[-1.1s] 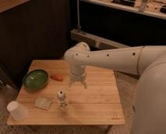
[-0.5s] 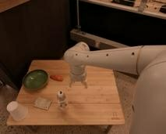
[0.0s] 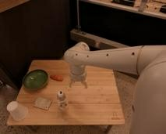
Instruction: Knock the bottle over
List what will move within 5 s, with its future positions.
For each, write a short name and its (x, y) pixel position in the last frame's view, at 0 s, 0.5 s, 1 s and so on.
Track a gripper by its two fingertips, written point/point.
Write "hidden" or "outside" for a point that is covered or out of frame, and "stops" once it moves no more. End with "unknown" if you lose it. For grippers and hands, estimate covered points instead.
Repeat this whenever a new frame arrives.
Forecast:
robot's right gripper: (71, 86)/(86, 86) (71, 86)/(87, 86) (71, 86)/(87, 86) (71, 86)/(86, 86) (71, 86)/(86, 86) (71, 86)/(86, 86) (74, 88)/(85, 88) (78, 90)/(82, 90) (76, 98)/(77, 98) (70, 102)/(72, 102) (73, 97)/(74, 97)

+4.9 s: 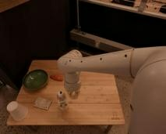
robot's right gripper: (73, 98)/(74, 98) (72, 99)/(73, 99) (72, 97)/(73, 97) (71, 97)/(73, 97) (70, 98)/(71, 98) (70, 97)/(72, 97) (70, 97)/(71, 97) (69, 98)/(71, 98) (70, 97)/(72, 97) stops

